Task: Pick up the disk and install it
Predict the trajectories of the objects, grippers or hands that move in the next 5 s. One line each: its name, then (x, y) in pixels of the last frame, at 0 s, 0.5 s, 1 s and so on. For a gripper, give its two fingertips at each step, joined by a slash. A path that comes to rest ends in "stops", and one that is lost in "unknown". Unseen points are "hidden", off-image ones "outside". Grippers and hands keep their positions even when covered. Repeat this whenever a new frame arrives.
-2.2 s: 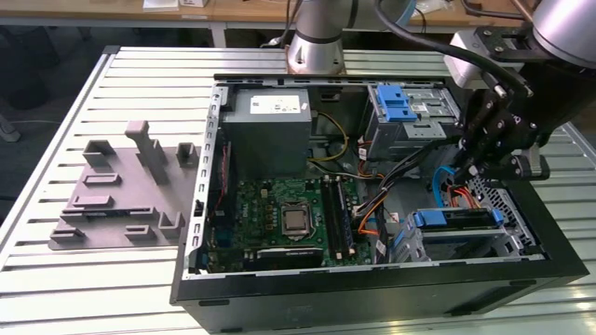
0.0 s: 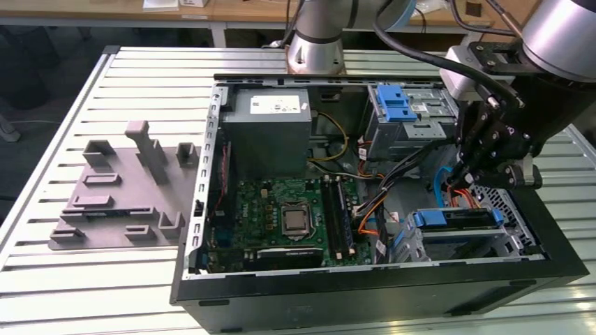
gripper: (458, 178)/(461, 185) (458, 180)/(460, 184) (459, 184)/(461, 188) (458, 188)/(460, 192) (459, 192)/(461, 196) (460, 196)/(462, 200) (460, 200)/(462, 204) (461, 203)/(463, 207) stops

